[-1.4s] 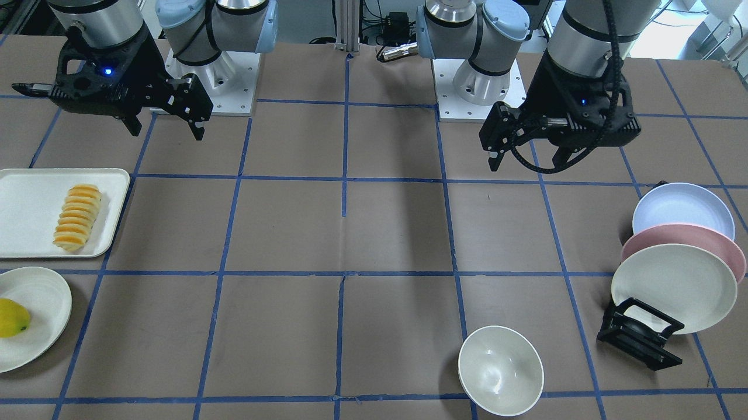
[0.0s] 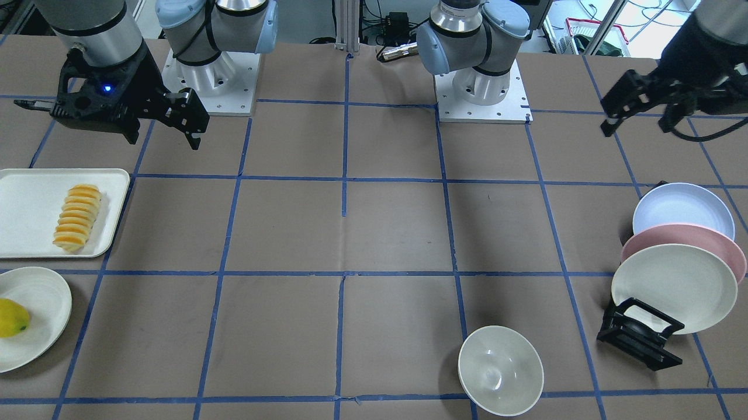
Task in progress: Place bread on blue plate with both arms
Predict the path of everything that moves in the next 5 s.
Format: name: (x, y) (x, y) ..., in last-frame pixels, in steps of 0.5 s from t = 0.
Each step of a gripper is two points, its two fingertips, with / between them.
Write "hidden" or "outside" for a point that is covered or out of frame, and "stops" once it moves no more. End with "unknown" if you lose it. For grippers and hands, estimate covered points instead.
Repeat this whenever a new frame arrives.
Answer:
ridged yellow bread: (77, 217) (77, 217) (77, 217) (77, 217) (77, 217) (77, 217) (77, 217) (79, 216) (59, 206) (50, 196) (69, 190)
blue plate: (684, 218) (684, 218) (684, 218) (684, 218) (684, 218) (684, 218) (683, 217) (683, 215) (695, 208) (700, 192) (672, 164)
robot's left gripper: (654, 132)/(601, 136) (738, 129)/(699, 139) (738, 156)/(703, 172) (740, 185)/(708, 203) (736, 189)/(710, 206) (726, 193)/(706, 206) (719, 198)/(707, 206) (717, 202)/(717, 202) (741, 197)/(741, 197) outside (721, 134)/(721, 134)
robot's right gripper: (194, 146)/(138, 141) (118, 167)/(64, 159) (79, 193)/(30, 188) (80, 212)/(35, 207) (84, 223)/(41, 221) (90, 227)/(48, 224) (95, 227)/(57, 225) (87, 224)/(72, 223) (58, 212)/(49, 212) (51, 206)/(45, 206) (71, 200)/(65, 199)

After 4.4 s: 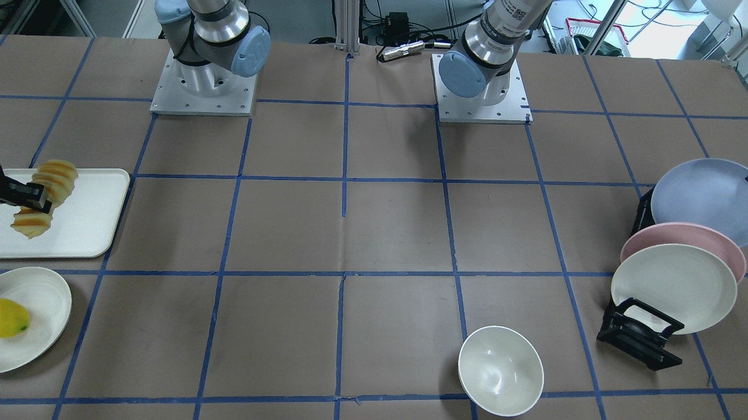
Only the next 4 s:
ridged yellow bread: (44, 198) (63, 191) (87, 190) (112, 190) (146, 192) (193, 199) (233, 219) (290, 239) (331, 252)
blue plate: (704, 203) (690, 164) (597, 187) (494, 218) (404, 243) (353, 254) (341, 260) stops
robot's left gripper: outside (741, 141)/(741, 141) (659, 141)/(659, 141) (541, 198)/(541, 198) (444, 234)/(444, 234) (392, 241)/(392, 241) (402, 255)/(384, 258) (492, 226)/(444, 232) (551, 157)/(494, 160)
robot's right gripper: (49, 208)/(40, 207) (65, 201)/(59, 200) (85, 200)/(79, 199) (105, 201)/(98, 200) (152, 201)/(145, 200) (193, 209)/(187, 208) (234, 228)/(228, 228) (296, 253)/(290, 253) (330, 257)/(325, 257)

